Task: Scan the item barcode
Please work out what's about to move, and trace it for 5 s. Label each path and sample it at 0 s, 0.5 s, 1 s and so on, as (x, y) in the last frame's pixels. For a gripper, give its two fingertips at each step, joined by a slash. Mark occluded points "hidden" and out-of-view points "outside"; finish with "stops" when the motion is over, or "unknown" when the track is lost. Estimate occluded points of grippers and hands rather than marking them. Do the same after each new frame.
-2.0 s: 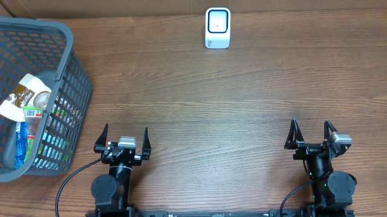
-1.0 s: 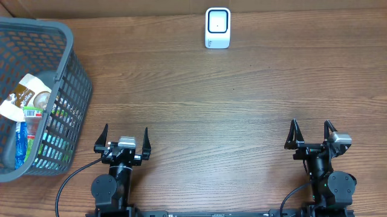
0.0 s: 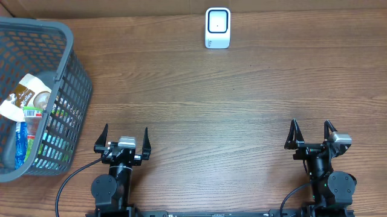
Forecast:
robot's left gripper: (109, 125)/(142, 128) (109, 125)/(142, 128) (109, 125)/(142, 128) (107, 125)/(141, 127) (106, 123)/(140, 124) (100, 121)/(137, 121) (101, 121)/(138, 123) (102, 105)/(139, 109) (115, 63)/(147, 66) (112, 55)/(143, 53) outside/(0, 56)
robot's right gripper: (294, 120)/(325, 122) (294, 120)/(325, 122) (294, 120)/(325, 122) (295, 120)/(326, 122) (293, 120)/(324, 120) (291, 120)/(323, 117) (296, 119)/(332, 114) (296, 100)/(333, 94) (295, 71)/(331, 68) (292, 74)/(328, 72) (292, 77)/(327, 76)

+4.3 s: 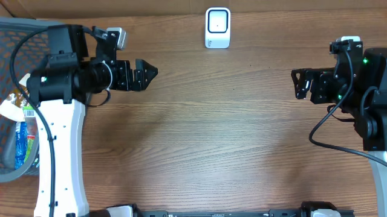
green and clear snack packet: (42, 130) (42, 130) (42, 130) (42, 130) (42, 130) (42, 130) (42, 128) (41, 124) (27, 100) (90, 90) (160, 110)
cream and brown snack pouch: (33, 101) (33, 101) (33, 101) (33, 101) (33, 101) (33, 101) (38, 99) (47, 98) (50, 99) stops
robot's left gripper: (124, 68)/(153, 69) (26, 46)/(67, 27) outside/(10, 98) (10, 129)/(26, 108) outside/(13, 100) (25, 132)/(42, 104) (50, 130)/(55, 121) (35, 116)/(37, 113) (16, 96)/(16, 96) (80, 56)/(80, 56) (170, 107)/(171, 107)
robot's right gripper: (292, 74)/(328, 72) (292, 74)/(328, 72) (292, 77)/(327, 76) (291, 78)/(326, 77) (288, 78)/(322, 77) (286, 78)/(319, 77) (285, 79)/(318, 78) stops

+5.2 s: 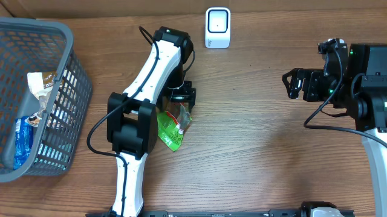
cream and brown snack pouch: (50, 99) (50, 99) (50, 99) (50, 99) (47, 93) (46, 93) (44, 93) (44, 93) (45, 91) (63, 82) (100, 64)
light teal packet: (50, 156) hidden hidden hidden (42, 152) (42, 152) hidden (42, 152) stops
long blue snack pack: (24, 142) (24, 142) (24, 142) (24, 142) (18, 137) (18, 137) hidden (18, 137) stops
robot's left gripper: (163, 110)/(187, 110) (14, 79)/(45, 51) outside/(23, 70) (33, 107)/(55, 89) (50, 114)/(73, 96) (59, 104)/(59, 103) (1, 85)/(30, 63) (35, 106)/(57, 90) (52, 102)/(53, 102) (23, 76)/(23, 76) (40, 42)/(40, 42)

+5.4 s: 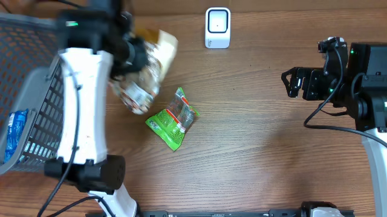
cream and brown snack pouch: (144, 72) (170, 119) (147, 125) stops
light teal packet: (40, 151) (40, 151) (40, 151) (40, 151) hidden hidden hidden hidden hidden (35, 93) (36, 93)
robot's left gripper: (140, 68)/(140, 68) (161, 120)/(185, 116) (106, 49)/(140, 36) outside outside/(12, 100) outside/(17, 104) (22, 140)/(38, 128) (37, 149)/(46, 141) (37, 129)/(37, 129) (32, 99)/(32, 99) (22, 105)/(36, 87)

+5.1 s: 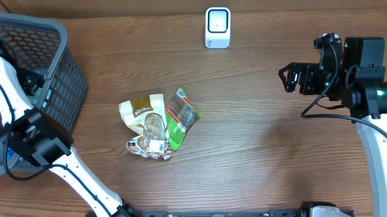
cream and brown snack pouch: (147, 126) (147, 126) (147, 126) (147, 126) (145, 128) (137, 130) stops
light teal packet: (36, 93) (39, 93) (13, 57) (80, 41) (185, 107) (166, 111) (163, 112) stops
long blue snack pack: (16, 136) (16, 136) (16, 136) (16, 136) (16, 136) (16, 136) (16, 136) (16, 136) (17, 135) (18, 134) (36, 119)
robot's left gripper: (27, 107)/(40, 89) (45, 102)/(45, 101) (16, 77)/(17, 76) (107, 61)/(108, 61) (174, 121)/(175, 121) (153, 104)/(179, 98) (2, 96)/(32, 72) outside/(6, 103) (0, 130)/(22, 112) (14, 142)/(28, 129) (35, 127)/(35, 127)

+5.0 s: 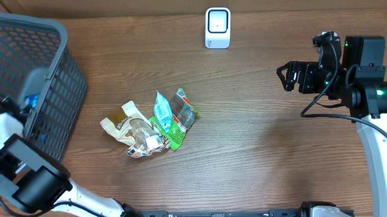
long blue snack pack: (37, 118) (61, 107) (61, 107) (49, 93) (54, 58) (172, 81) (202, 112) (206, 120) (205, 120) (204, 120) (214, 118)
robot's left gripper: (38, 124)/(38, 124) (50, 96)/(50, 96) (65, 100)/(73, 96) (54, 84)/(55, 84) (51, 42)/(53, 41) (192, 80)/(193, 80) (205, 104)/(209, 103) (184, 87)/(211, 76) (138, 55)/(165, 36) stops
robot's right gripper: (278, 71)/(308, 71) (278, 71)/(308, 71) (278, 71)/(308, 71) (278, 69)/(308, 69) (278, 69)/(308, 69) (278, 70)/(308, 70) (278, 72)/(308, 71) (271, 70)/(297, 75) (216, 103)/(232, 110) (206, 118)/(219, 123) (212, 125)/(217, 127)

